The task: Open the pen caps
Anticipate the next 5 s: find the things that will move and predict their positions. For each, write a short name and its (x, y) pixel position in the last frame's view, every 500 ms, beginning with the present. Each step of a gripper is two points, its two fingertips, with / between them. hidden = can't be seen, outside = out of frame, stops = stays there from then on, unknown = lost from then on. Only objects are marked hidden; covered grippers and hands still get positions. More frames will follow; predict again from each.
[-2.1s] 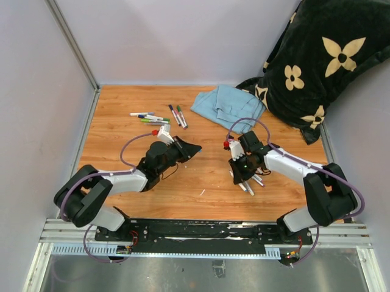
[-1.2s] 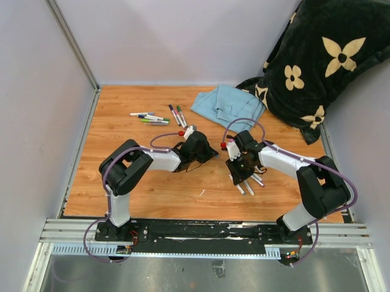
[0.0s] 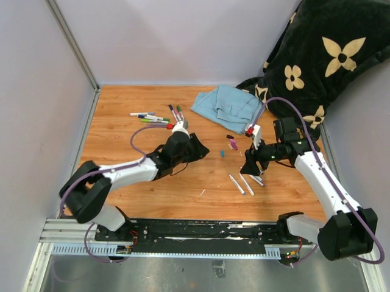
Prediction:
white pen with dark blue end: (175, 116) (175, 116) (175, 116) (175, 116) (175, 116) (175, 116) (175, 116) (173, 121) (172, 136) (173, 160) (173, 173)
dark blue pen cap: (171, 107) (171, 107) (171, 107) hidden hidden hidden hidden hidden hidden hidden (177, 162)
robot's left gripper: (202, 151)/(208, 149) (173, 147)/(189, 147) (168, 145)/(183, 144) (171, 127)/(187, 124) (173, 109)/(178, 108) (174, 113)/(177, 112) (173, 115)/(176, 114) (173, 119)/(175, 119) (171, 137)/(172, 137) (173, 167)/(175, 167) (172, 174)/(174, 174)
robot's right gripper: (241, 171)/(246, 161) (239, 162)/(243, 150) (236, 166)/(239, 153) (237, 163)/(241, 150) stops

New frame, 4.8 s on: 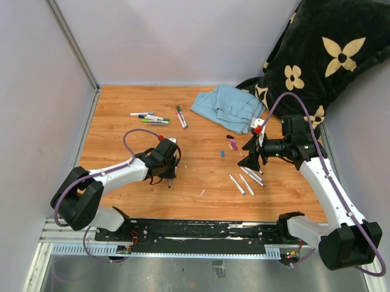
white pen with dark blue end: (174, 173) (173, 174) (174, 173) (174, 172) (184, 164) (201, 159) (216, 155) (220, 155) (221, 161) (223, 161) (227, 160)
dark blue pen cap: (177, 162) (176, 162) hidden hidden (188, 146) (199, 144) (212, 141) (216, 141) (215, 147) (216, 149) (218, 148)
robot's left gripper: (173, 175)/(174, 175) (171, 176)/(174, 176) (171, 172)/(176, 172) (174, 170)/(175, 170) (186, 153)/(186, 153) (203, 154)/(203, 154) (215, 148)/(215, 148) (220, 148)/(221, 148) (204, 152)/(214, 159) (191, 153)/(197, 161) (191, 154)/(196, 157)
robot's right gripper: (238, 163)/(242, 149) (238, 163)/(242, 149) (238, 163)/(242, 149) (238, 163)/(242, 149) (232, 164)/(236, 152) (225, 163)/(228, 154) (220, 164)/(222, 157) (219, 162)/(220, 161) (219, 169)/(219, 168) (222, 169)/(222, 168) (227, 166)/(227, 165)

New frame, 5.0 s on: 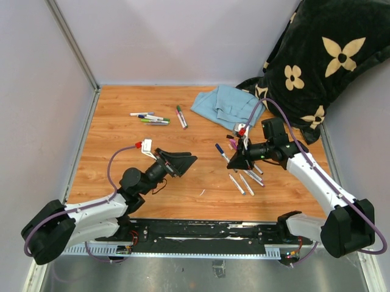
white pen with dark blue end: (227, 159) (230, 158) (230, 158) (229, 166) (227, 174) (226, 182) (227, 183) stops
robot's left gripper: (191, 153)/(196, 156) (206, 147)/(215, 145) (221, 146)/(226, 144) (217, 139)/(219, 138) (182, 121)/(183, 120) (172, 151)/(173, 150) (174, 153)/(175, 152) (174, 154)/(175, 153) (177, 156)/(178, 155) (201, 157)/(203, 156) (212, 159)/(214, 158)
robot's right gripper: (227, 166)/(228, 165) (229, 164)/(229, 163) (230, 163)/(230, 162) (227, 159)/(227, 158) (225, 169)/(226, 168) (227, 188)/(228, 187) (229, 189)/(230, 189) (229, 190)/(232, 188) (228, 189)/(232, 187) (228, 176)/(233, 171) (238, 166)/(243, 162)

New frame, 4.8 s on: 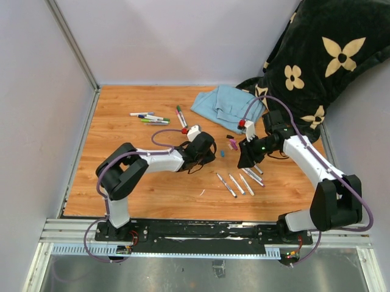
robot's left gripper: (212, 157)/(214, 156) (210, 158)/(214, 157) (204, 156)/(211, 154) (190, 154)/(206, 152) (176, 143)/(194, 144) (167, 140)/(184, 139) (164, 138)/(180, 136) (166, 129)/(183, 126) (168, 124)/(185, 121) (168, 115)/(181, 113) (174, 119)/(180, 118)

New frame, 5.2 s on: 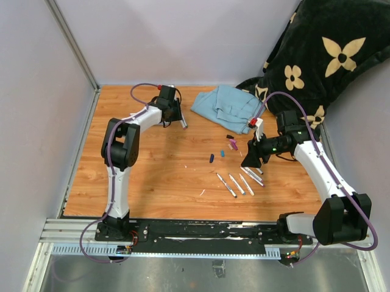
white pen with pink cap: (180, 120) (180, 120) (176, 125) (176, 145) (175, 159) (175, 159) (175, 159) (175, 160) (176, 165) (186, 160) (196, 157)
robot's left gripper: (175, 119)/(181, 118) (176, 121)/(181, 120) (175, 126)/(178, 126) (174, 147)/(177, 147) (172, 161)/(175, 162) (175, 154)/(180, 155) (173, 158)/(177, 159) (175, 160)/(176, 160) (176, 164)/(176, 164) (187, 160)/(187, 160) (195, 158)/(195, 158)
robot's right gripper: (242, 164)/(245, 158) (242, 164)/(245, 158) (242, 164)/(245, 158) (241, 164)/(245, 158) (241, 164)/(245, 158) (241, 164)/(245, 158) (241, 164)/(245, 158) (241, 164)/(245, 158) (239, 156)/(246, 138) (230, 161)/(235, 146) (220, 167)/(224, 152)

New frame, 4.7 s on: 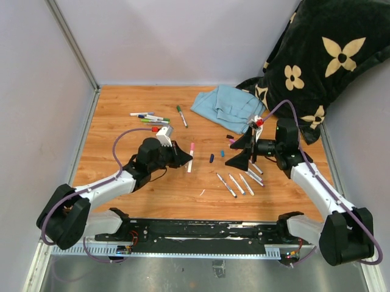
white pen with pink cap: (191, 158) (200, 157) (207, 156) (211, 155) (215, 156) (216, 157) stops
robot's left gripper: (191, 157)/(192, 157) (200, 156)/(200, 156) (210, 155)/(210, 155) (213, 154)/(214, 155) (197, 151)/(208, 158) (193, 154)/(203, 162) (192, 152)/(201, 160) (193, 152)/(202, 160) stops
robot's right gripper: (225, 162)/(229, 147) (216, 165)/(222, 152) (210, 165)/(216, 158) (209, 164)/(210, 162) (212, 163)/(212, 162) (215, 166)/(215, 165) stops

